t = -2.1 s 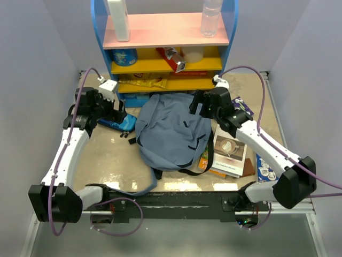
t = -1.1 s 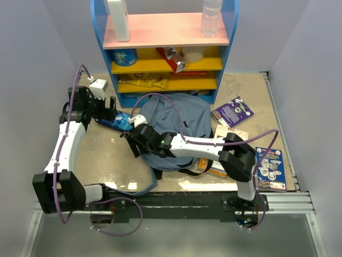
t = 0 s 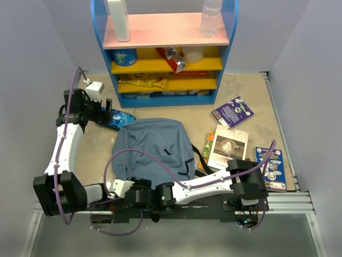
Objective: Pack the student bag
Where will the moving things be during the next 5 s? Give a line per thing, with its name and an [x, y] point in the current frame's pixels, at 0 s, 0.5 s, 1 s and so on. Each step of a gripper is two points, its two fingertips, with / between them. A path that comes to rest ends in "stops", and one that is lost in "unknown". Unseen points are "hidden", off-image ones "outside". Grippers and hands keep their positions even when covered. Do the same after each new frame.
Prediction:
blue-grey backpack: [153, 158] [157, 157] [159, 154] [159, 153] [157, 152] [144, 150] [144, 152] [145, 154] stops
blue pencil case: [116, 119] [116, 119] [116, 120] [116, 120] hidden [105, 112] [106, 113] [106, 114] [105, 115] stops
robot's left gripper: [94, 111]/[112, 115] [122, 105]/[136, 114] [136, 107]/[147, 118] [140, 113]/[146, 120] [139, 117]/[139, 117] [110, 124]/[110, 124] [105, 133]/[112, 137] [107, 113]/[119, 121] [124, 118]/[132, 126] [129, 122]/[129, 123] [128, 123]/[129, 123]
robot's right gripper: [133, 190]/[137, 180] [153, 142]/[168, 132] [177, 130]/[193, 127] [175, 134]/[188, 131] [179, 128]/[179, 128] [158, 111]/[167, 108] [145, 133]/[153, 126] [150, 141]/[154, 134] [149, 142]/[151, 138] [149, 141]/[149, 141] [148, 144]/[153, 137]

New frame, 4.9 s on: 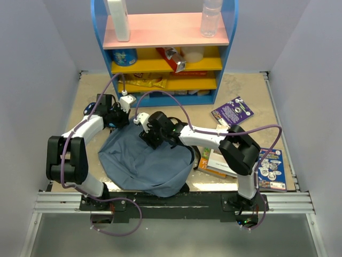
blue-grey backpack: [146, 156] [146, 156] [146, 156] [142, 159] [139, 159] [133, 161] [132, 161] [132, 161] [133, 161] [137, 156] [148, 147]
robot's left gripper: [129, 123]/[129, 123] [128, 123]/[129, 123] [128, 123]/[128, 123] [127, 125]/[127, 126] [126, 123]/[127, 123] [122, 123]/[122, 123] [119, 120]/[129, 123] [125, 118]/[132, 127] [130, 139]/[132, 149] [133, 139]/[135, 148] [134, 135]/[137, 144]
robot's right gripper: [148, 144]/[153, 137] [147, 145]/[150, 141] [148, 143]/[148, 143] [136, 152]/[136, 152] [144, 144]/[144, 144] [125, 161]/[125, 161] [119, 166]/[127, 157] [145, 156]/[158, 150] [156, 159]/[168, 156] [165, 148]/[165, 148] [170, 114]/[177, 113]

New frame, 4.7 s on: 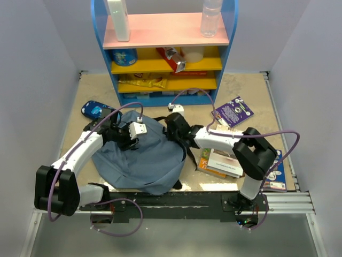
blue-grey backpack: [139, 153] [153, 143] [153, 143] [154, 143] [155, 143] [155, 143] [155, 142] [156, 142] [156, 142] [155, 141] [153, 141]
robot's left gripper: [133, 138]/[135, 147] [135, 135]/[138, 144] [145, 136]/[147, 145] [145, 135]/[147, 144] [149, 136]/[149, 137] [149, 136]/[149, 136] [146, 138]/[146, 140] [148, 139]/[149, 143] [152, 139]/[152, 139] [151, 137]/[151, 137] [147, 142]/[147, 142]
robot's right gripper: [169, 133]/[169, 133] [159, 124]/[171, 121] [161, 133]/[172, 131] [164, 129]/[175, 129] [165, 134]/[176, 133] [165, 134]/[175, 134] [166, 132]/[176, 132] [168, 133]/[177, 133] [168, 133]/[176, 134] [167, 133]/[174, 133] [167, 131]/[173, 131]

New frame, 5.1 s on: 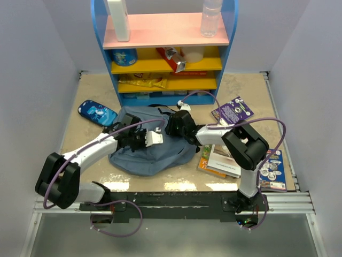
white book with coffee cup cover: [228, 150] [228, 150] [228, 150] [228, 150] [228, 150] [228, 150] [228, 150] [229, 148] [230, 147] [231, 146] [235, 140]
robot's left gripper: [145, 145]/[145, 145] [142, 151]/[142, 151] [139, 154]/[139, 154] [137, 127]/[143, 144] [143, 126]/[149, 134] [145, 126]/[151, 134] [145, 124]/[150, 132] [143, 125]/[149, 134] [143, 124]/[149, 133] stops
robot's right gripper: [167, 130]/[172, 130] [168, 129]/[172, 129] [167, 128]/[172, 129] [178, 126]/[189, 128] [183, 137]/[193, 137] [221, 151]/[221, 152] [217, 171]/[217, 171] [222, 161]/[223, 162] [228, 145]/[228, 146] [216, 168]/[216, 168] [223, 164]/[223, 164]

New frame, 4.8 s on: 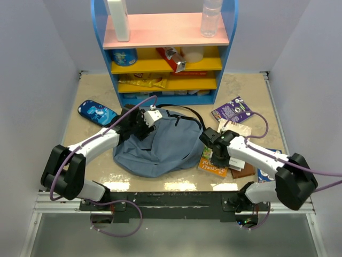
white book with coffee cup cover: [232, 144] [240, 132] [244, 127] stops
robot's left gripper: [142, 123]/[148, 133] [138, 121]/[145, 131] [138, 123]/[145, 133] [139, 124]/[145, 134] [138, 123]/[145, 134] [138, 124]/[146, 136] [183, 126]/[185, 143] [216, 151]/[213, 167] [238, 160]/[232, 175] [237, 158]/[235, 172] [238, 158]/[238, 172]
robot's right gripper: [220, 166]/[220, 166] [227, 140]/[228, 140] [228, 152]/[238, 156] [230, 163]/[239, 164] [226, 171]/[232, 171] [209, 148]/[218, 148] [231, 94]/[248, 102] [232, 87]/[251, 94] [234, 91]/[252, 97] [239, 93]/[256, 97] [238, 95]/[255, 99]

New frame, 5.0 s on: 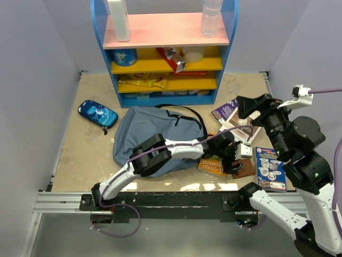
brown leather wallet: [242, 168] [241, 170] [238, 170] [220, 154] [189, 135] [174, 127] [174, 127] [175, 125] [175, 123] [171, 120] [168, 118]
robot's left gripper: [238, 159]/[238, 173] [237, 163]/[237, 163] [232, 165]/[232, 165] [219, 133]/[219, 133] [171, 122]/[171, 123] [166, 121]/[167, 121] [167, 122]/[167, 122] [168, 118]/[169, 118] [169, 114]/[169, 114] [168, 112]/[168, 113] [162, 110]/[162, 110]
robot's right gripper: [238, 95]/[256, 99] [239, 95]/[257, 99] [241, 95]/[260, 99] [243, 98]/[262, 107] [267, 132]/[281, 145] [283, 158]/[289, 166] [295, 166]/[295, 166] [294, 169]/[294, 169] [289, 175]/[289, 175] [285, 183]/[285, 183] [284, 184]/[284, 184]

